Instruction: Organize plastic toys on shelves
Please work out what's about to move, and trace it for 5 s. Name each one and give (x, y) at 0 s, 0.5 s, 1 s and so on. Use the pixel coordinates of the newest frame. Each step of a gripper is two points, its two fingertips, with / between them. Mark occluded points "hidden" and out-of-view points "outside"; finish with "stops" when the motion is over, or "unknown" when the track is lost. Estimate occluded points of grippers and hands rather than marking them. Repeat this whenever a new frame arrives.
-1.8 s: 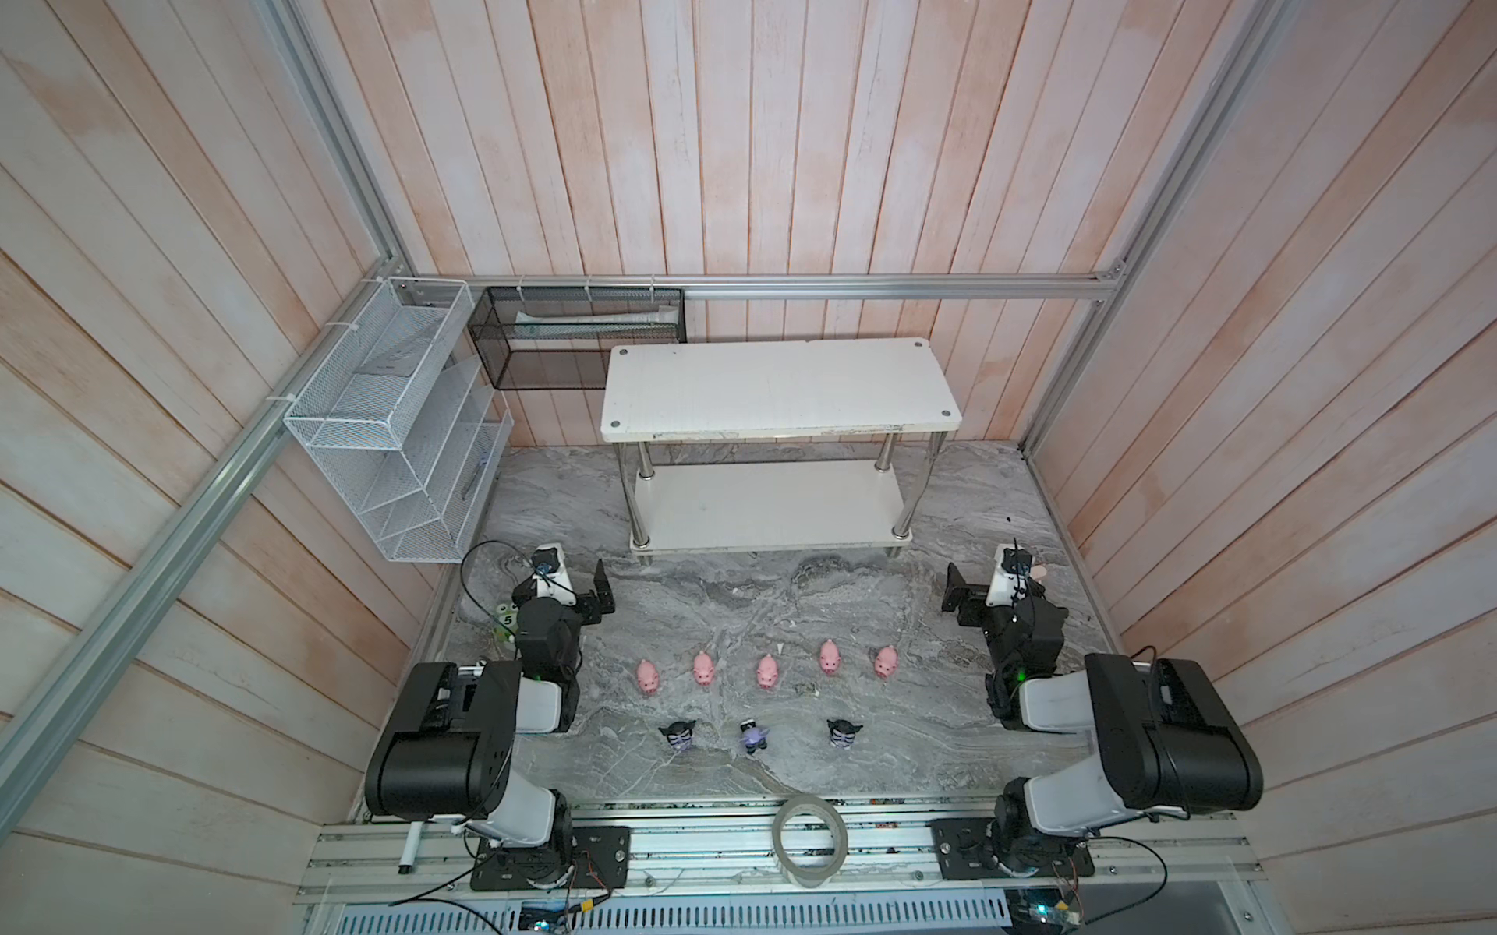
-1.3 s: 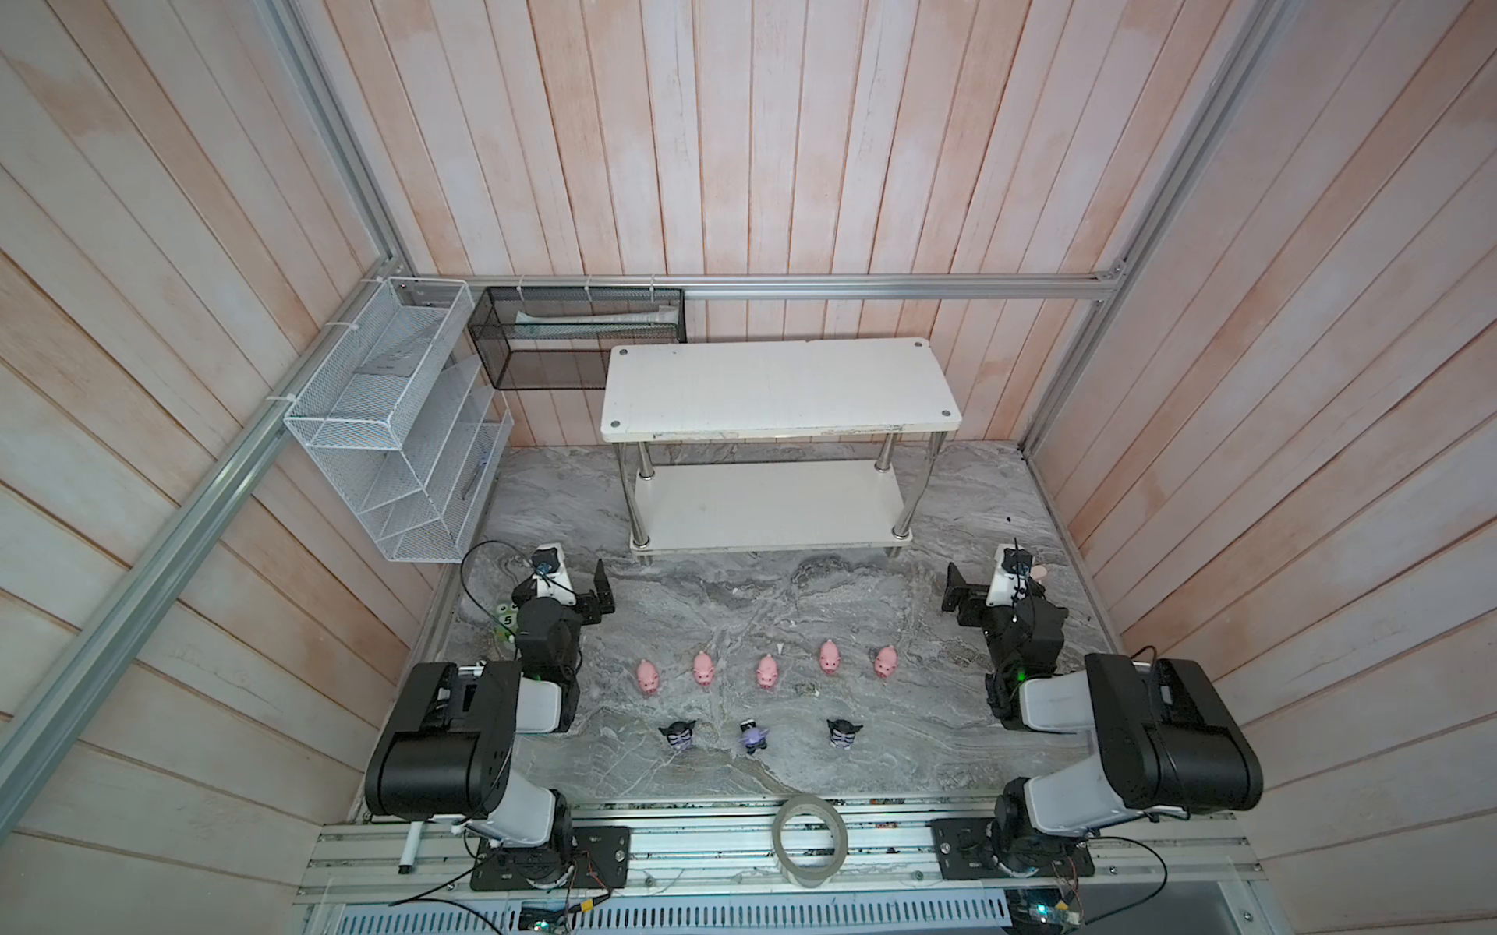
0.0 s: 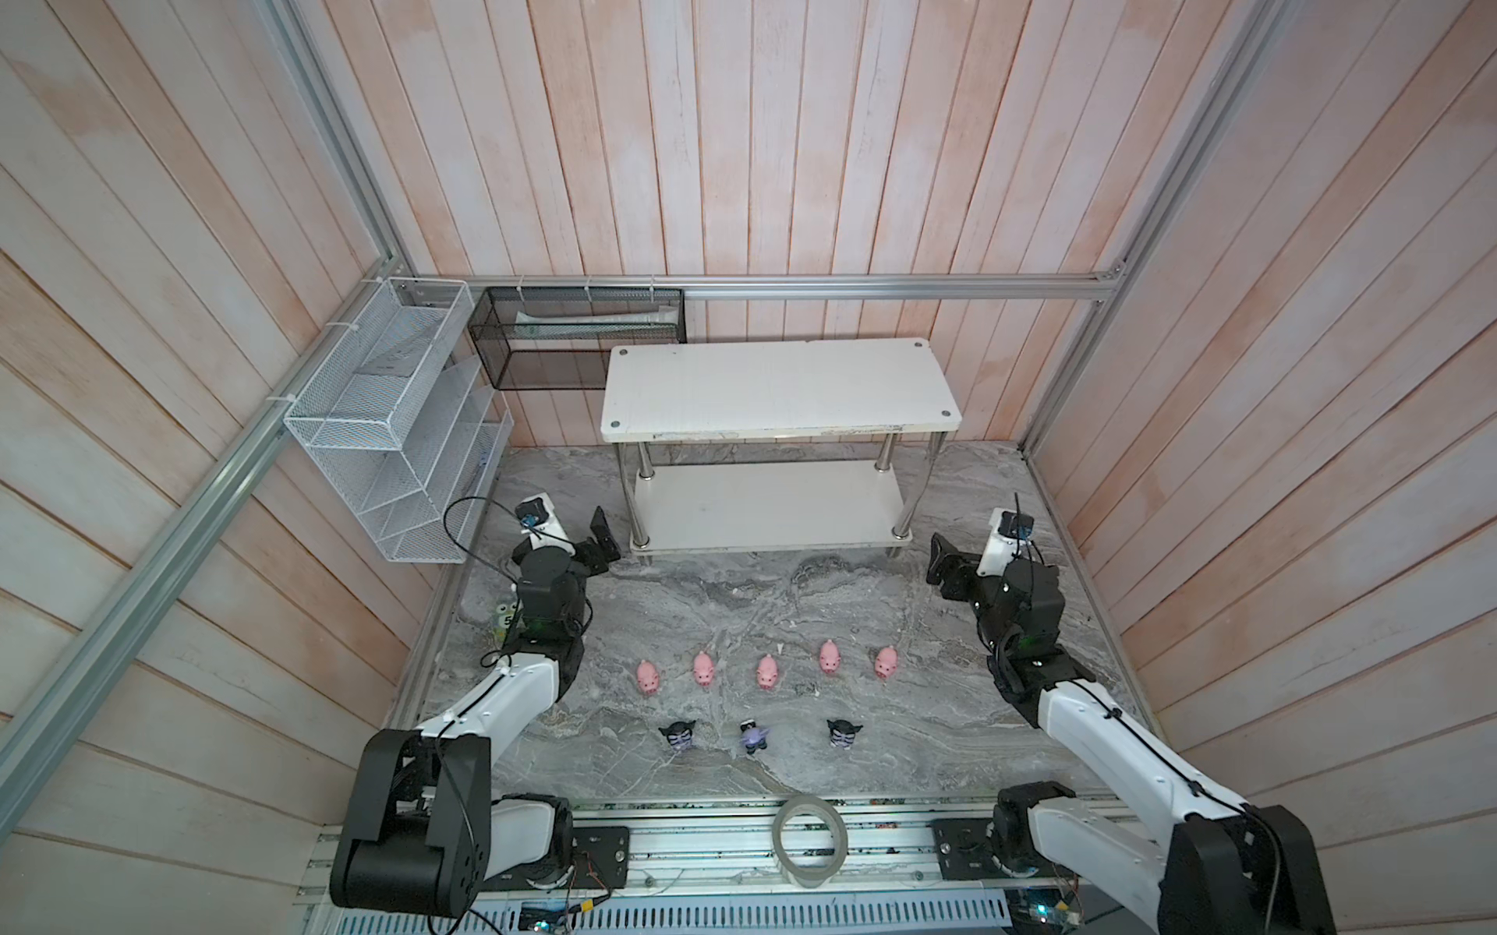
robot's left gripper: (545, 527)/(600, 510) (555, 535)/(609, 518) (556, 538)/(610, 521) (557, 541)/(611, 524) stops
robot's right gripper: (938, 536)/(989, 543) (872, 600)/(917, 606) (865, 617)/(905, 627) (864, 631)/(894, 638) (860, 632)/(890, 639) (860, 638)/(894, 645) (866, 642)/(889, 646) (860, 649)/(895, 655) (875, 655)/(887, 658) (867, 615)/(879, 616) (875, 544)/(886, 543)

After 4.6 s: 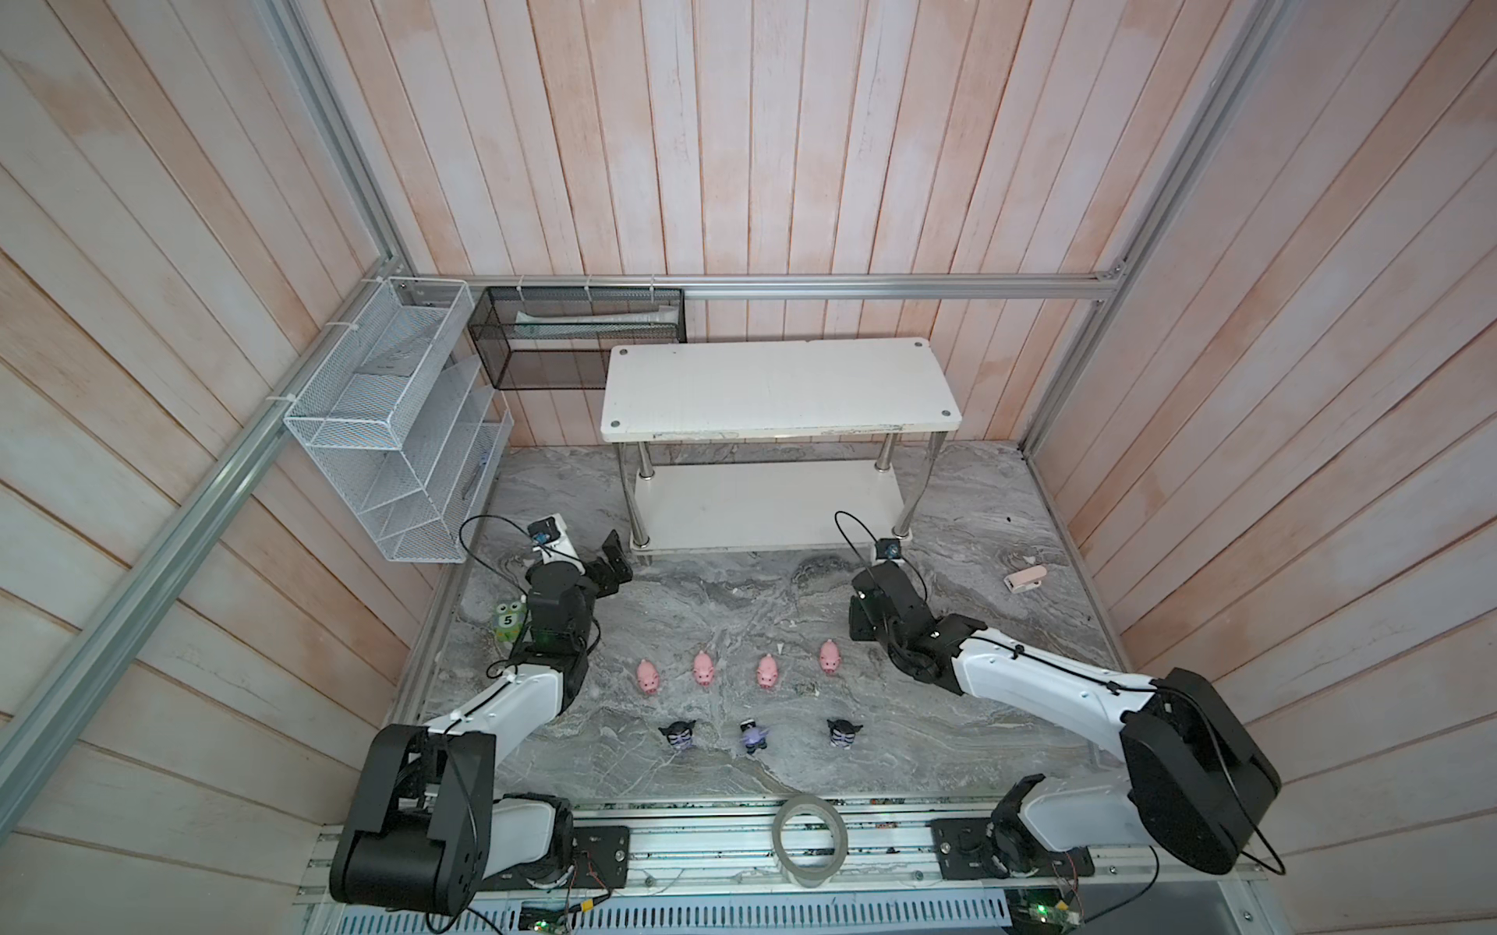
robot's right gripper: (865, 599)/(877, 599) (878, 539)/(889, 539) (867, 506)/(878, 505) (863, 499)/(873, 498) (854, 500)/(867, 499) (846, 504)/(875, 500) (823, 520)/(864, 511) (805, 608)/(841, 597) (800, 645)/(835, 639) (805, 656)/(833, 652) (813, 658)/(830, 656)

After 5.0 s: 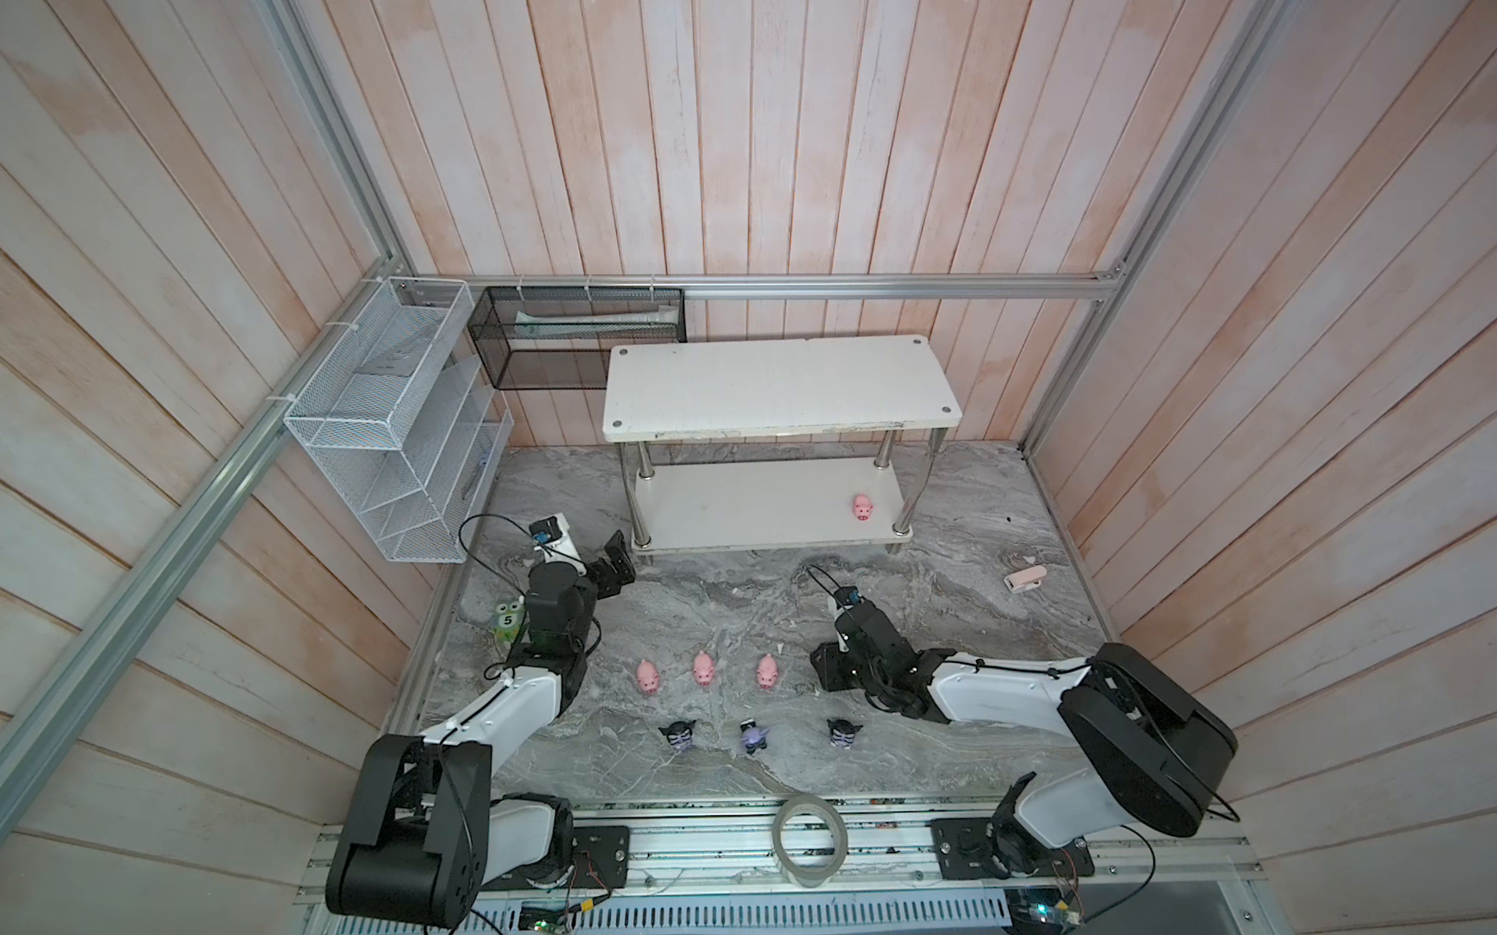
robot's right gripper: (813, 658)/(830, 656) (819, 611)/(836, 609) (830, 523)/(846, 522) (828, 498)/(844, 497) (815, 495)/(830, 494) (811, 499)/(826, 498) (808, 505)/(826, 504) (801, 504)/(828, 502) (812, 500)/(841, 497) (766, 604)/(795, 592) (750, 663)/(778, 649)

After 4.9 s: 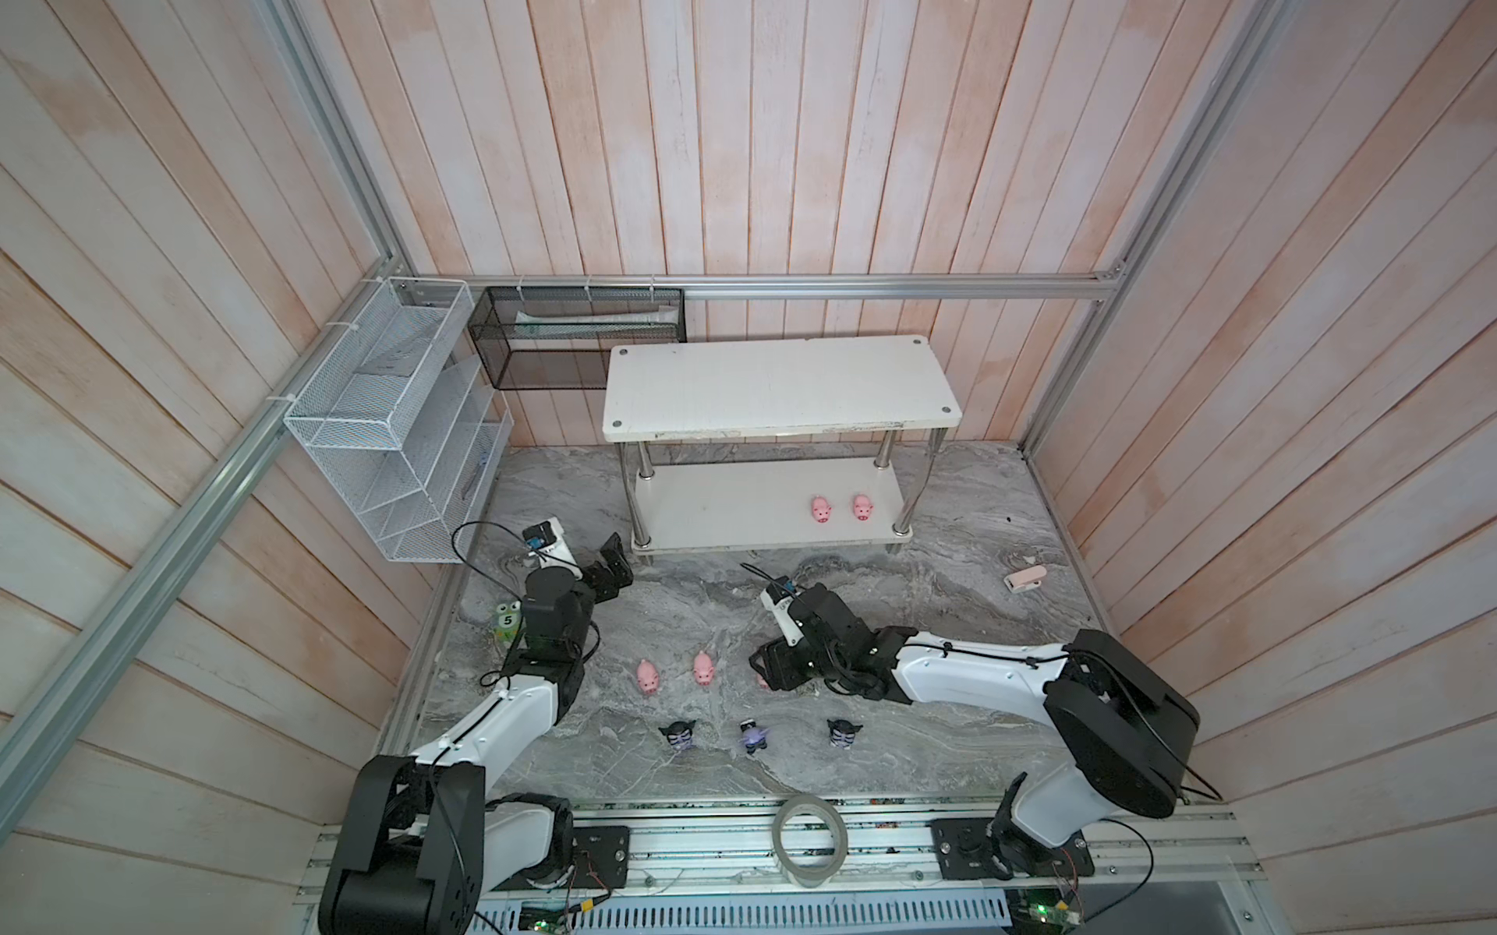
pink toy pig: (767, 671) hidden hidden hidden hidden hidden (802, 566) (810, 530) hidden (791, 503) (788, 504)
robot's right gripper: (751, 661)/(779, 647) (745, 678)/(772, 663) (747, 676)/(773, 662) (752, 677)/(779, 663) (753, 684)/(779, 671) (759, 678)/(773, 671) (784, 621)/(799, 615) (804, 532)/(820, 528) (793, 516)/(808, 511) (783, 501)/(797, 496) (778, 513)/(792, 508)

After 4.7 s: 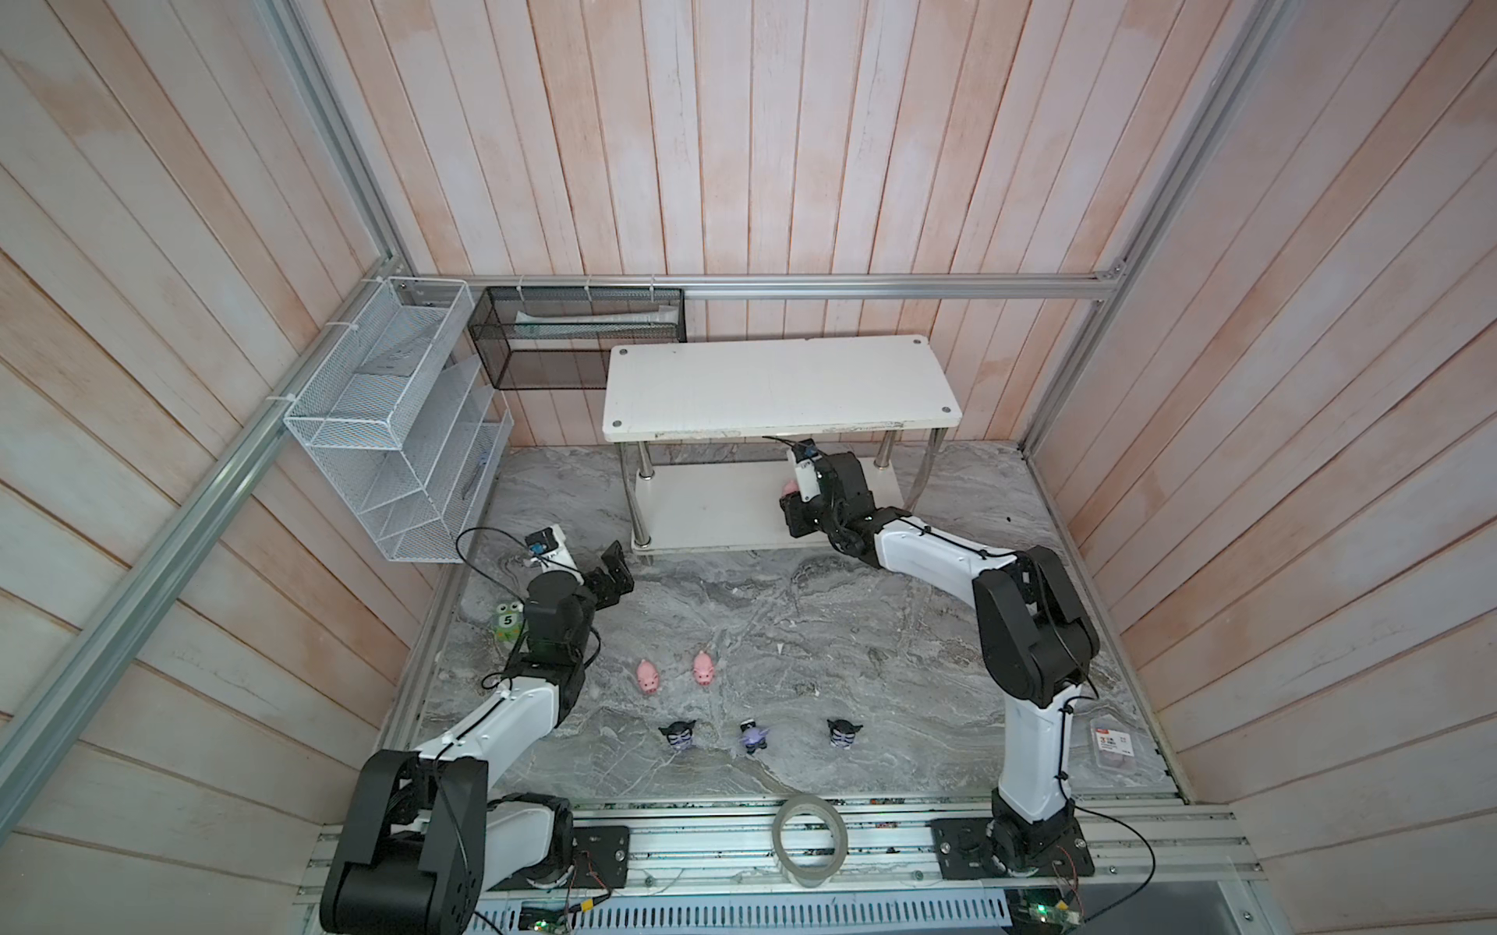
robot's left gripper: (566, 563)/(618, 545) (566, 563)/(618, 545) (566, 563)/(618, 545) (566, 563)/(618, 545) (566, 563)/(618, 546) (619, 592)/(671, 578) (628, 638)/(680, 619) (632, 670)/(684, 651) (635, 682)/(674, 667) (640, 678)/(667, 667) (645, 671)/(663, 665)
robot's right gripper: (780, 502)/(794, 497) (778, 513)/(792, 508) (775, 514)/(790, 509) (772, 516)/(794, 508) (784, 490)/(810, 481) (805, 538)/(839, 526) (790, 566)/(831, 550) (790, 573)/(830, 556) (791, 576)/(829, 561) stops

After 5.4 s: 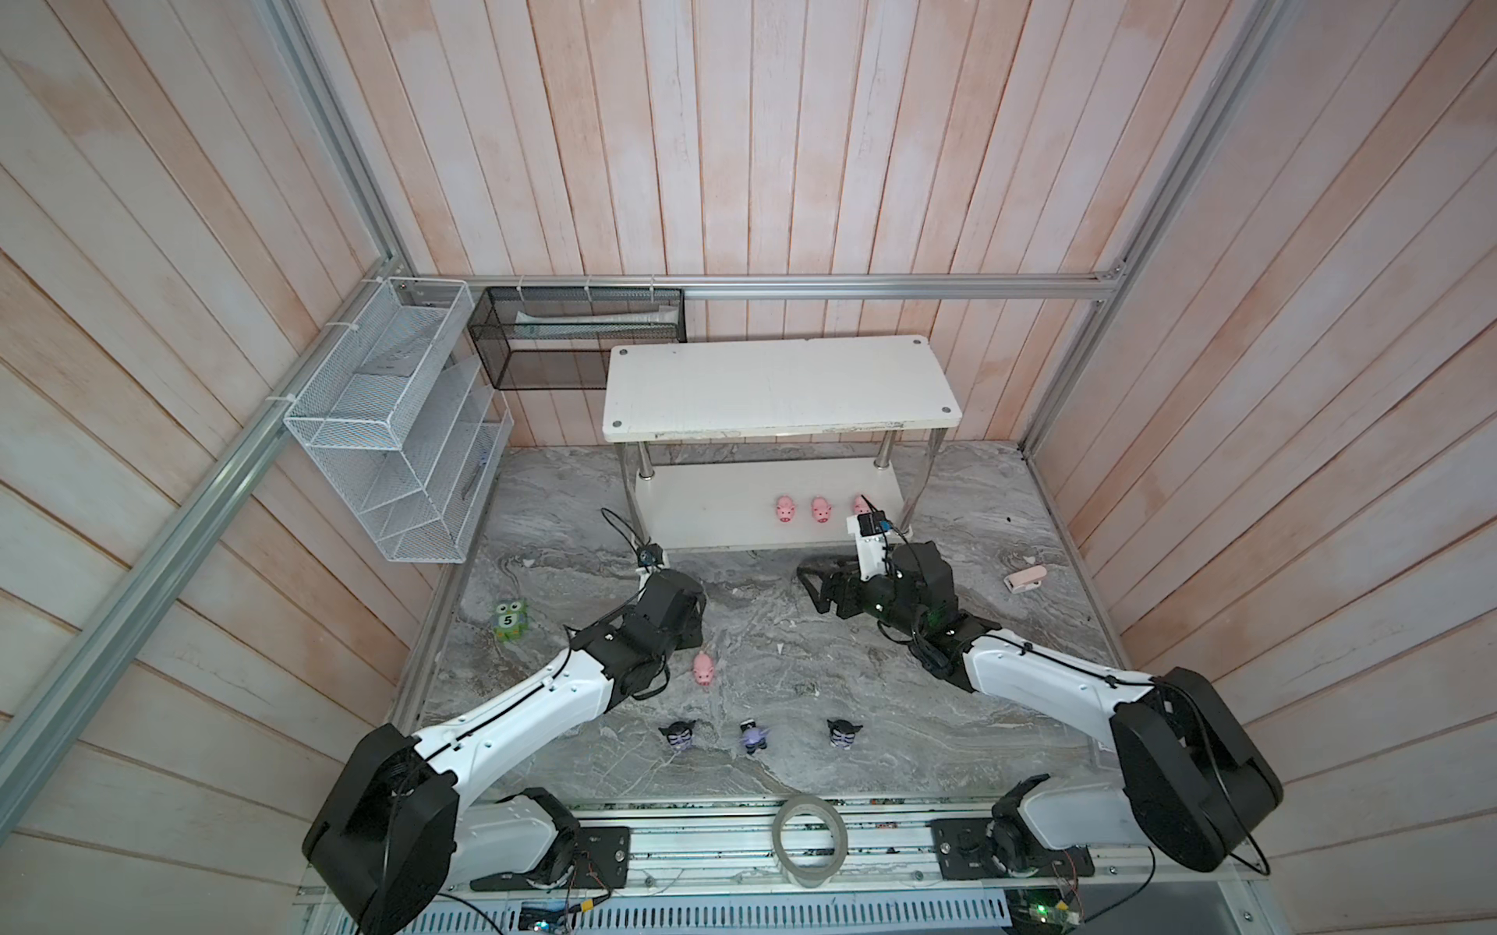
robot's left gripper: (667, 612)/(687, 609) (721, 558)/(741, 560) (731, 538)/(749, 540) (726, 524)/(743, 525) (731, 503)/(748, 504) (731, 503)/(748, 502) (725, 506)/(755, 503) (719, 497)/(761, 493) (716, 527)/(760, 525) (700, 621)/(744, 623) (691, 662)/(737, 660)
robot's right gripper: (799, 570)/(837, 559) (828, 557)/(868, 550) (832, 564)/(873, 558) (831, 568)/(872, 561) (834, 570)/(874, 564) (837, 572)/(877, 568) (836, 573)/(877, 569) (838, 573)/(878, 569) (839, 575)/(880, 571) (833, 583)/(872, 579) (831, 583)/(869, 579)

